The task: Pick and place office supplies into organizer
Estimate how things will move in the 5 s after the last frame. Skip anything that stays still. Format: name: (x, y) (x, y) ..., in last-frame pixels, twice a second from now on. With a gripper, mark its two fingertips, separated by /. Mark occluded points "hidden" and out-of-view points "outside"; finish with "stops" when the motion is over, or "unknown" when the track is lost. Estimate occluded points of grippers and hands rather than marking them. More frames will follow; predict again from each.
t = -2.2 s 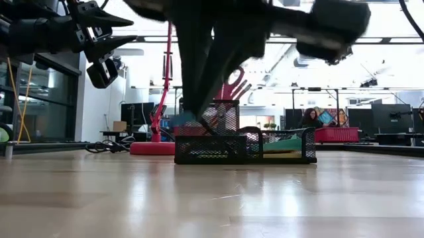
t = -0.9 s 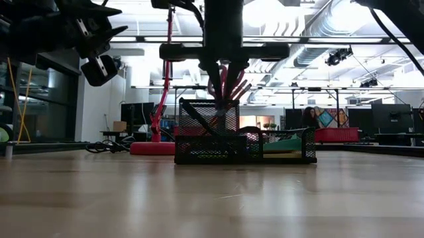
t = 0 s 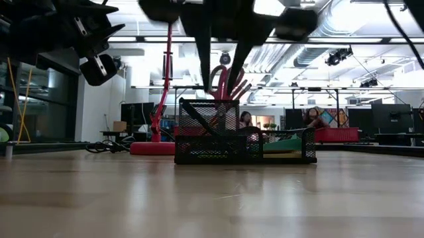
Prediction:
robot's left gripper: (127, 28)/(122, 16) (127, 28)/(122, 16) (127, 28)/(122, 16) (127, 29)/(122, 17) (126, 31)/(121, 20) (126, 32)/(121, 20) (125, 31)/(120, 19) (125, 31)/(120, 19) (120, 32)/(115, 20) stops
robot's right gripper: (212, 93)/(229, 95) (100, 4)/(118, 18) outside outside outside/(10, 6) outside outside outside outside outside outside

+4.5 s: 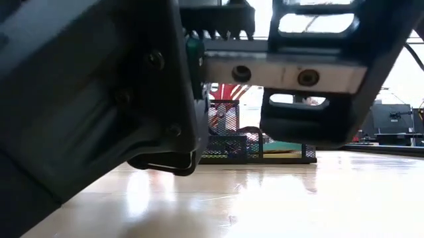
red paper clip: hidden hidden hidden (2, 233) hidden (13, 235) hidden hidden hidden hidden hidden
robot's left gripper: (120, 32)/(115, 20) (121, 32)/(115, 20) (120, 32)/(115, 20) (123, 34)/(117, 22) (123, 34)/(117, 22) (123, 35)/(117, 23) (121, 34)/(116, 22) (112, 27)/(105, 14) (96, 6)/outside outside outside
robot's right gripper: outside outside outside outside outside outside (64, 141)/(64, 141) (137, 86)/(137, 86) (74, 39)/(74, 39) (10, 6)/(10, 6) (163, 40)/(163, 40)

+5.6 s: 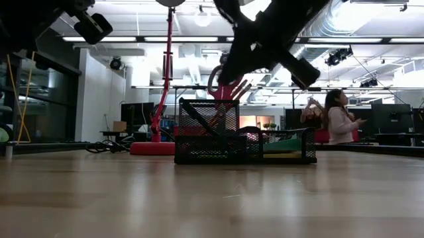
red paper clip: (219, 89) (217, 113) (213, 120) hidden hidden hidden hidden hidden hidden hidden hidden
robot's left gripper: outside outside outside outside outside (105, 3)/outside (119, 27)/(113, 15) outside outside outside outside
robot's right gripper: (220, 83)/(220, 83) (219, 103)/(219, 103) (213, 113)/(217, 117) (207, 110)/(225, 124) (210, 114)/(231, 128) (187, 92)/(204, 109) (178, 68)/(192, 89) outside outside outside outside/(331, 3)

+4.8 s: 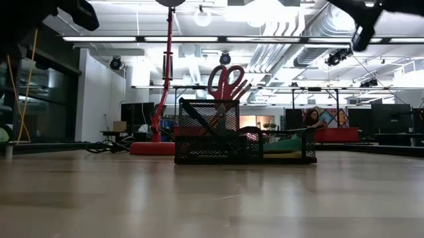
robot's left gripper: outside outside outside outside (93, 8)/(86, 4) (104, 52)/(99, 52) (105, 60)/(100, 59) stops
robot's right gripper: outside outside/(341, 1) outside outside outside (382, 23)/(361, 41) (383, 28)/(361, 46) stops

